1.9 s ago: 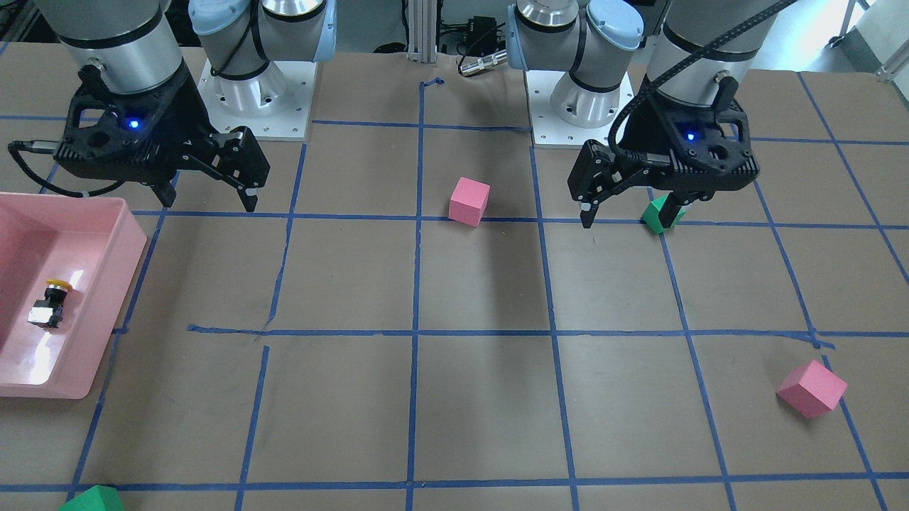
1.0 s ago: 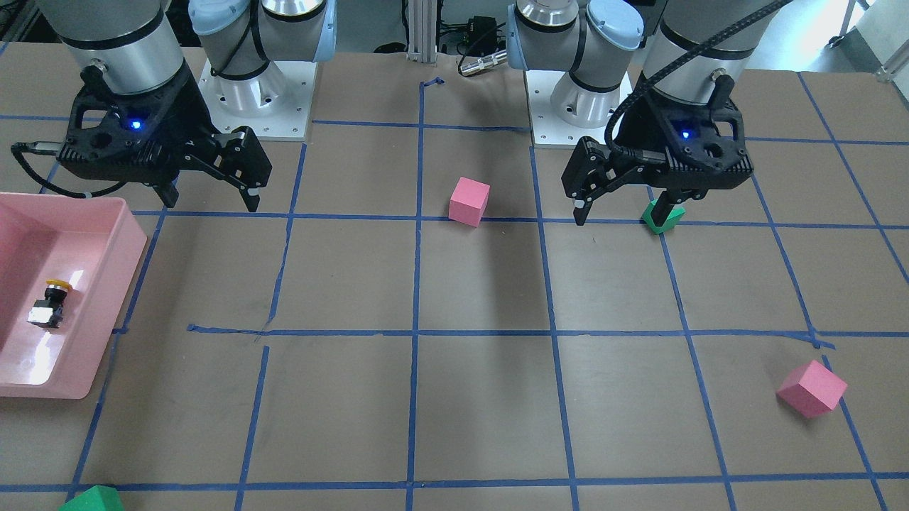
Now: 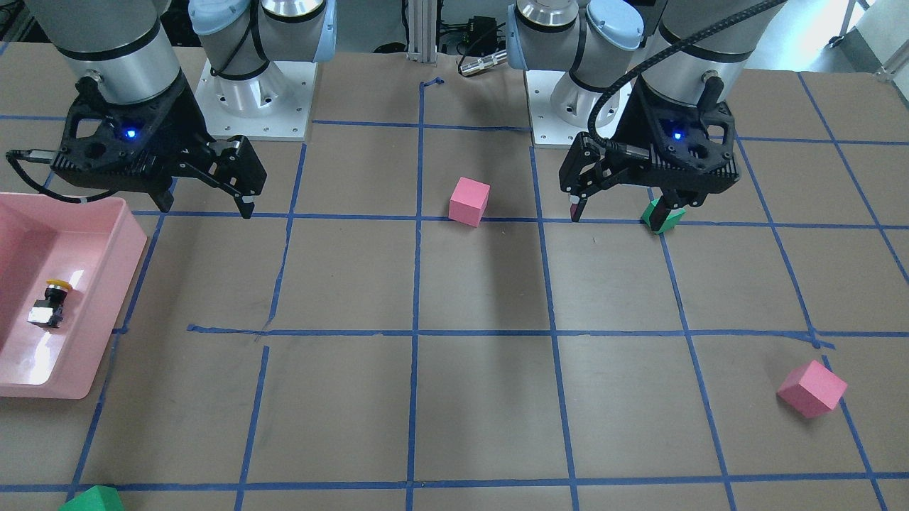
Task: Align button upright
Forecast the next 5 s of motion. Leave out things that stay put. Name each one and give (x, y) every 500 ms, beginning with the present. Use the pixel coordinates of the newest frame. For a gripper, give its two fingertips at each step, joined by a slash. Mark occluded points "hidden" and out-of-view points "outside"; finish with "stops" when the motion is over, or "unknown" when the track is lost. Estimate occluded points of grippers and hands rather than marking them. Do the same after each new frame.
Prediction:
yellow-capped black push button: (50, 304) (50, 304) (50, 304) (50, 304) (50, 304) (50, 304) (50, 304) (50, 304) (46, 302) (30, 298) (13, 294)
robot's right gripper: (246, 213)/(172, 206) (196, 234)/(125, 221) (88, 260)/(22, 238) (28, 285)/outside (45, 295)/outside (64, 308)/(13, 292) (67, 299)/(13, 286) (73, 295)/(21, 284) (68, 290)/(37, 284) (50, 288)/(28, 283) (30, 282)/(5, 277)

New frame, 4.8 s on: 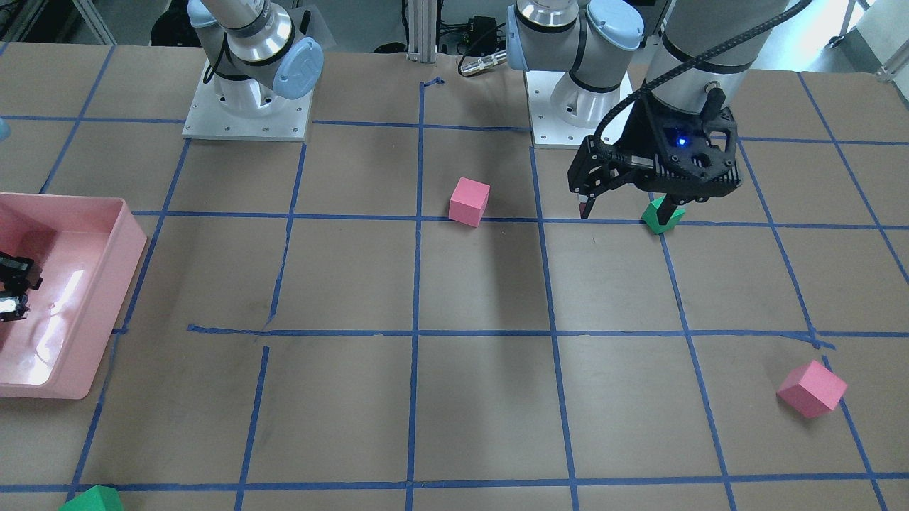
yellow-capped black push button: (13, 294) hidden hidden hidden (374, 378) (393, 381) (416, 384) (436, 387) stops
robot's left gripper: (655, 220)/(585, 215) (656, 220)/(585, 215) (656, 220)/(585, 215) (657, 221)/(586, 216) (657, 222)/(585, 217) (657, 222)/(586, 217) (656, 222)/(585, 217) (653, 224)/(583, 219) (643, 225)/(575, 222) (596, 256)/(530, 253) (550, 285)/(489, 278)
robot's right gripper: (36, 283)/(13, 278) (13, 287)/outside (105, 310)/(75, 306) (294, 340)/(269, 334) (402, 365)/(379, 360) (439, 376)/(417, 372) (441, 373)/(419, 369) (454, 362)/(404, 354) (433, 335)/(375, 334) (325, 278)/(260, 275) (300, 218)/(228, 222)

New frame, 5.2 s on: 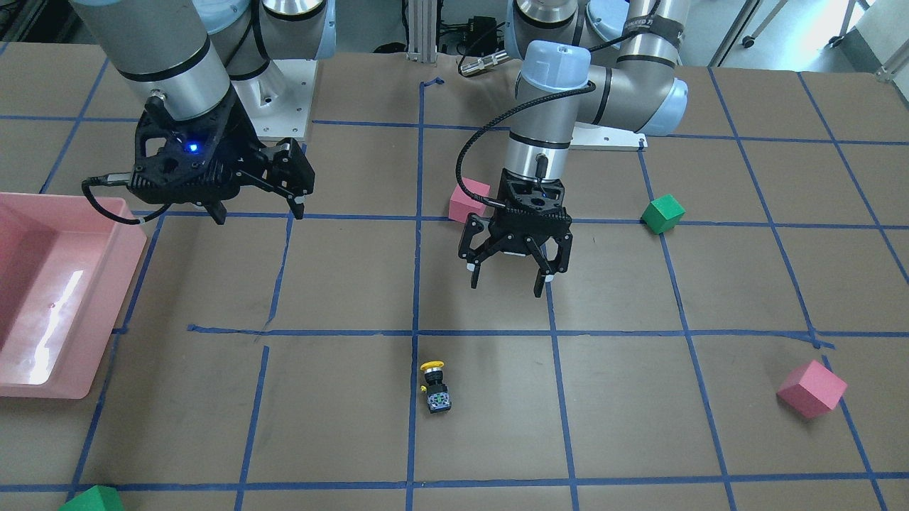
robot's left gripper: (535, 293)/(476, 286) (515, 315)/(459, 307) (499, 329)/(449, 327) (475, 353)/(427, 349) (456, 362)/(411, 359) (456, 369)/(411, 368) (453, 376)/(409, 375) (448, 378)/(415, 377) (451, 381)/(431, 381) stops
robot's right gripper: (299, 214)/(227, 218) (294, 202)/(224, 205) (288, 195)/(217, 199) (275, 194)/(202, 196) stops

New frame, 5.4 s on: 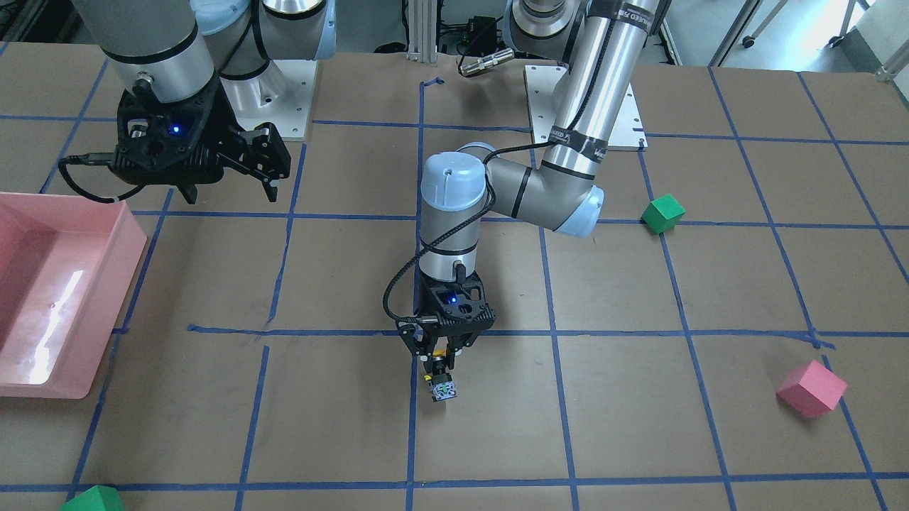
yellow-capped black push button: (439, 375) (422, 358) (405, 341) (407, 336) (409, 335) (410, 332) (412, 330) stops
robot's left gripper: (446, 362)/(428, 366) (430, 342)/(418, 352) (407, 329)/(401, 345) (408, 327)/(408, 346) (410, 326)/(409, 344) (412, 321)/(412, 339) (423, 316)/(422, 347) (432, 313)/(429, 364) (487, 329)/(463, 369) (570, 329)/(516, 339) (619, 283)/(549, 282)

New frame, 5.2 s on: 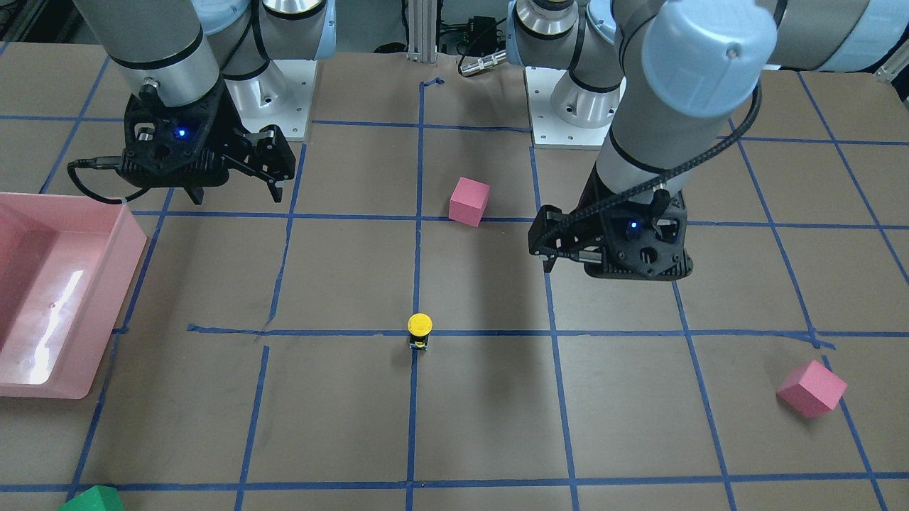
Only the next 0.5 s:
robot's left gripper: (620, 245)/(548, 241) (610, 215)/(538, 213)

